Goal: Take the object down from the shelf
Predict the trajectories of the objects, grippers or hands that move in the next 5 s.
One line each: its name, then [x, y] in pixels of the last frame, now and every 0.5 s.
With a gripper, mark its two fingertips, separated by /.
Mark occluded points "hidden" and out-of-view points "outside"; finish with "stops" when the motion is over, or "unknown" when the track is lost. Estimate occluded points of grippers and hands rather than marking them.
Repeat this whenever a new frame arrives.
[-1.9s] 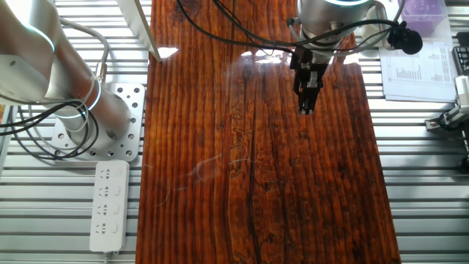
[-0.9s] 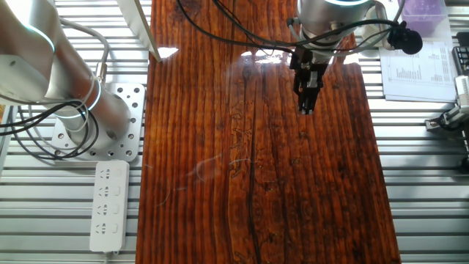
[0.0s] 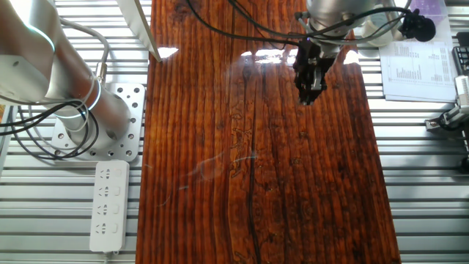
gripper: [297, 82]/[300, 101] [298, 91]/[298, 93] [298, 92]/[298, 92] [298, 92]/[298, 92] [298, 92]/[298, 92] [298, 92]/[298, 92] [298, 92]/[298, 92] [299, 86]/[299, 86] [299, 74]/[299, 74] stops

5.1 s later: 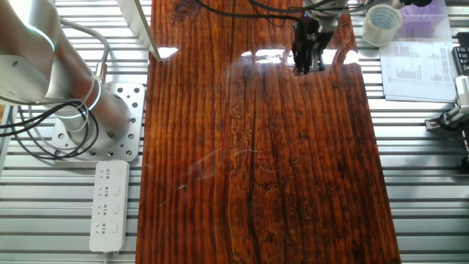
gripper: [297, 73]/[297, 73] [297, 73]/[297, 73] [297, 64]/[297, 64] [288, 39]/[288, 39] [287, 39]/[287, 39] [287, 23]/[287, 23] [284, 4]/[284, 4] outside outside outside outside

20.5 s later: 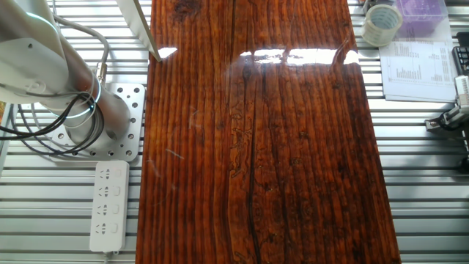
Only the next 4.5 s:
gripper: outside outside outside outside outside outside outside outside outside outside/[264, 2]

